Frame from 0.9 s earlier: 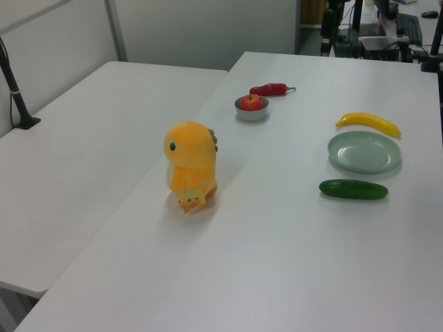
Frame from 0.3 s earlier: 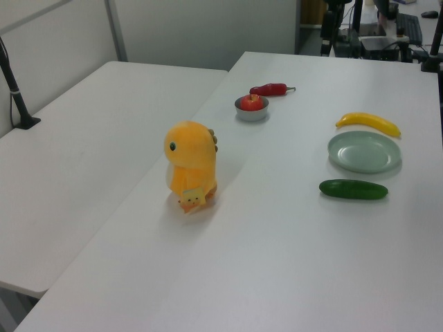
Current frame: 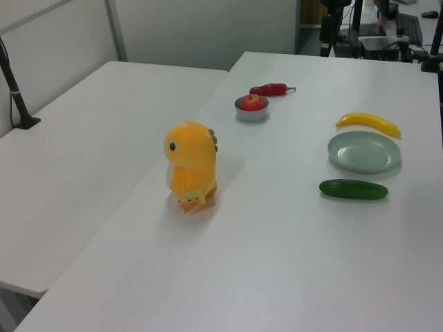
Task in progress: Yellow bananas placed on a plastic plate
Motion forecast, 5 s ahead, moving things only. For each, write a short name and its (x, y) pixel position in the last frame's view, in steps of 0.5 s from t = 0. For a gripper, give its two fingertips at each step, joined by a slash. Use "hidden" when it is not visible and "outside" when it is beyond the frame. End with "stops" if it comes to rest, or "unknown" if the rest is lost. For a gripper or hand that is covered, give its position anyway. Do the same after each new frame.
yellow banana: (370, 122) (370, 122) (370, 122) (370, 122) (370, 122) (370, 122) (369, 122) (366, 122) (367, 120) (384, 93) (399, 53)
gripper: (331, 46)/(324, 57) (328, 62)/(321, 73) (337, 79)/(329, 91) (373, 70)/(367, 81) (386, 84)/(380, 94) (379, 99)/(371, 107) (362, 109)/(356, 119) (358, 115)/(353, 123) (358, 117)/(357, 120) (372, 93)/(372, 96) (390, 46)/(390, 48)

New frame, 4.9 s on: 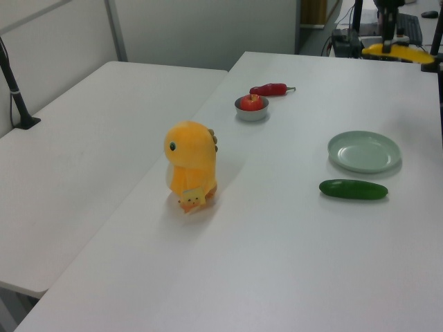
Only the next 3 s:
yellow banana: (400, 53) (394, 56) (373, 98) (362, 129) (361, 145) stops
gripper: (385, 53)/(386, 55) (378, 56)/(379, 59) (359, 98)/(359, 102) (347, 128)/(347, 133) (349, 136)/(348, 143) (346, 113)/(344, 127) (351, 44)/(346, 58)

